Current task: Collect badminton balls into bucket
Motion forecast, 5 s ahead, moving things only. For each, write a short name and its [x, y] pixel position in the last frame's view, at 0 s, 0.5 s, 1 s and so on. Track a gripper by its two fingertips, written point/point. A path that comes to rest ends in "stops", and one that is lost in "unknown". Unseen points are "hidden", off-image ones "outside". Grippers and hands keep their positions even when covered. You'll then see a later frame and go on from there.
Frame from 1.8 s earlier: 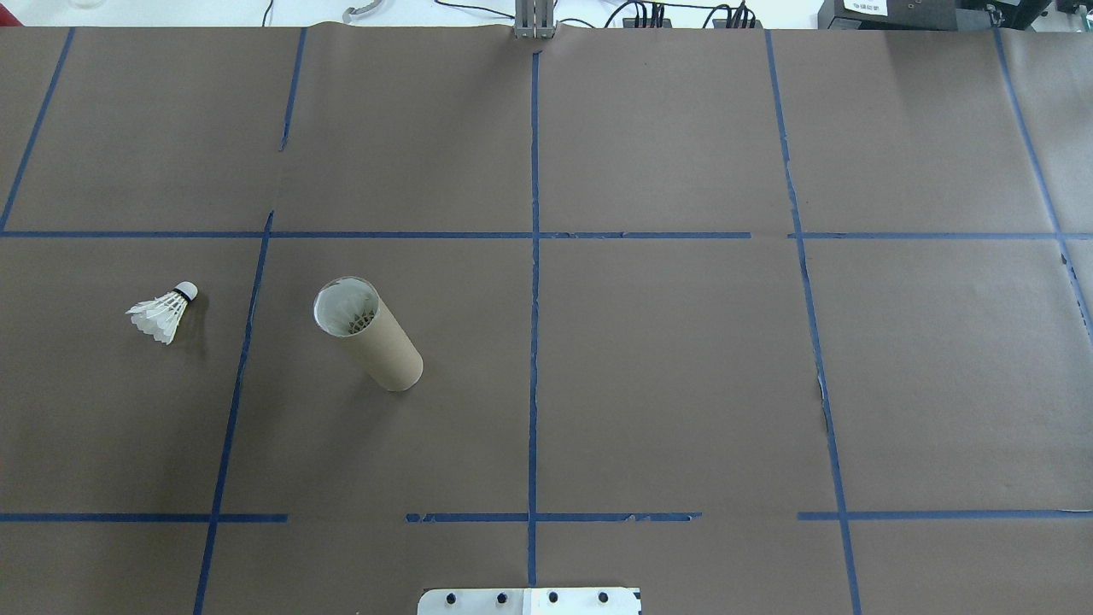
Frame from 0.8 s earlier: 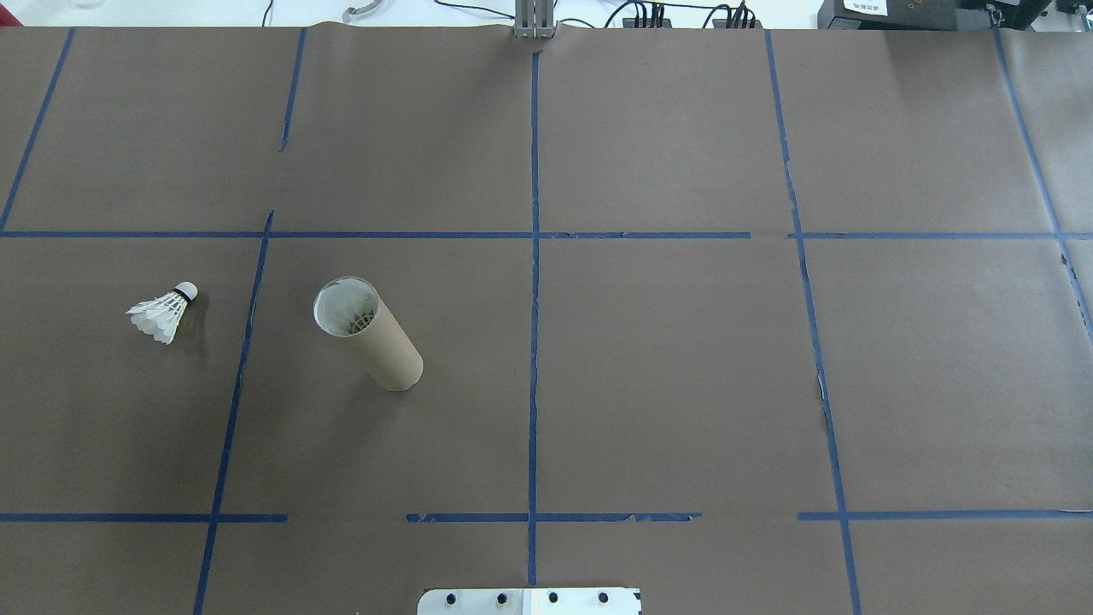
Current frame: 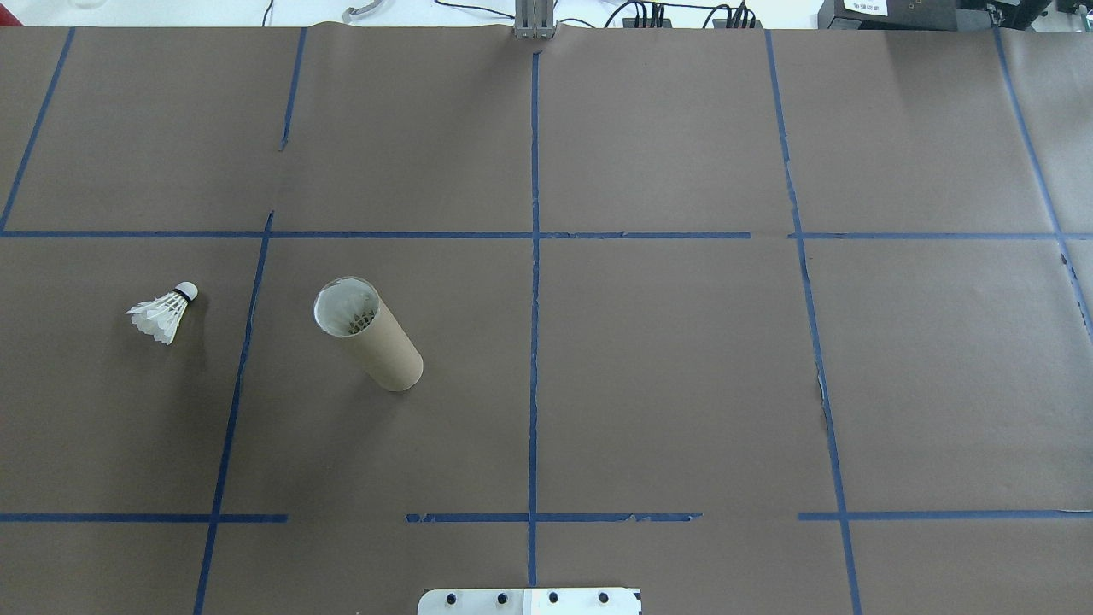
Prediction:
white feather shuttlecock: [162, 314] [162, 314] [162, 314] [162, 314] [162, 314] [164, 314] [171, 320] [176, 337] [180, 338] [221, 283] [242, 260]
black robot gripper: outside [35, 195]/[9, 243] [91, 229]/[64, 279] [130, 267]/[109, 323] [151, 291]/[141, 328] [159, 309]/[157, 315] [166, 312]/[166, 317] [174, 325]/[172, 330] [186, 323]/[183, 330] [239, 266]/[232, 271] [271, 241]/[262, 246]

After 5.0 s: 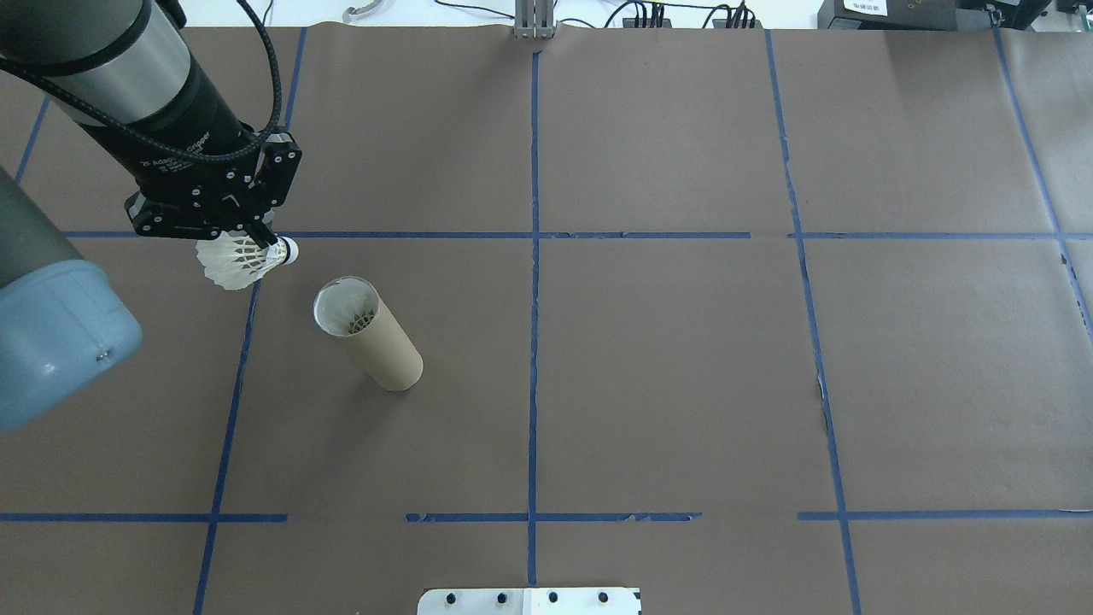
white feather shuttlecock: [244, 258] [273, 273] [298, 284] [315, 294] [335, 303] [347, 306] stops
black robot gripper: [273, 239]/[265, 244] [305, 255]/[296, 261] [332, 269]/[323, 274] [350, 278]/[338, 283] [372, 276]/[331, 289] [337, 229]/[251, 244] [193, 163]/[97, 158] outside outside outside outside

